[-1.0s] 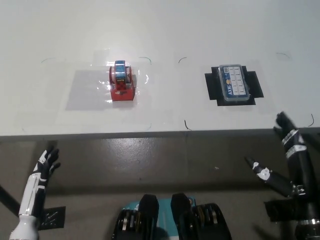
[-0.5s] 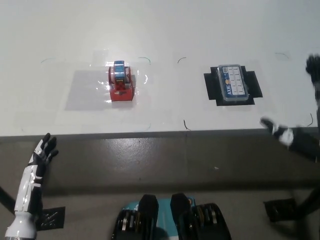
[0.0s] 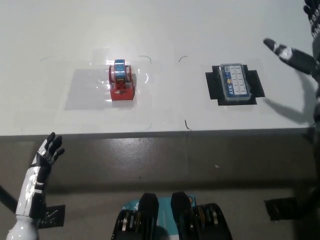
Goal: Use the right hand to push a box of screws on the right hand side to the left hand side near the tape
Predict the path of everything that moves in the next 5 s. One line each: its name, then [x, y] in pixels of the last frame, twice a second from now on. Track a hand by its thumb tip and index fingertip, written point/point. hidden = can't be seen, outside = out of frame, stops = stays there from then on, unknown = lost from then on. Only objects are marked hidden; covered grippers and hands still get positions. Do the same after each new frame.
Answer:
clear screw box with blue label: [234, 83] [234, 83] [234, 83] [233, 83] [227, 83] [204, 84] [186, 87] [160, 92] [146, 95] [143, 95] [143, 95]
red tape dispenser: [121, 81] [121, 81] [121, 81] [121, 81] [121, 81] [121, 81] [121, 81] [121, 81] [116, 81] [114, 82] [114, 82]
left hand: [42, 171]/[54, 133] [43, 173]/[57, 134] [40, 172]/[56, 131] [37, 170]/[54, 126] [33, 165]/[52, 119] [28, 163]/[48, 115] [26, 161]/[46, 113] [23, 158]/[43, 108] [20, 155]/[41, 103] stops
right hand: [264, 41]/[310, 0] [245, 35]/[281, 0] [234, 61]/[266, 27] [222, 79]/[253, 51] [211, 76]/[242, 54] [188, 73]/[219, 55] [176, 68]/[203, 58] [161, 63]/[183, 62] [143, 59]/[167, 63] [128, 58]/[156, 59] [141, 37]/[177, 24]

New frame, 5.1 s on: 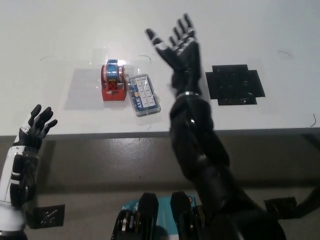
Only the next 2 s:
left hand: [19, 156]/[39, 105] [21, 155]/[41, 106] [23, 147]/[42, 103] [26, 141]/[42, 101] [26, 142]/[42, 104]
right hand: [147, 29]/[186, 14] [221, 50]/[265, 29] [274, 112]/[314, 77] [254, 152]/[296, 99] [246, 157]/[282, 107]

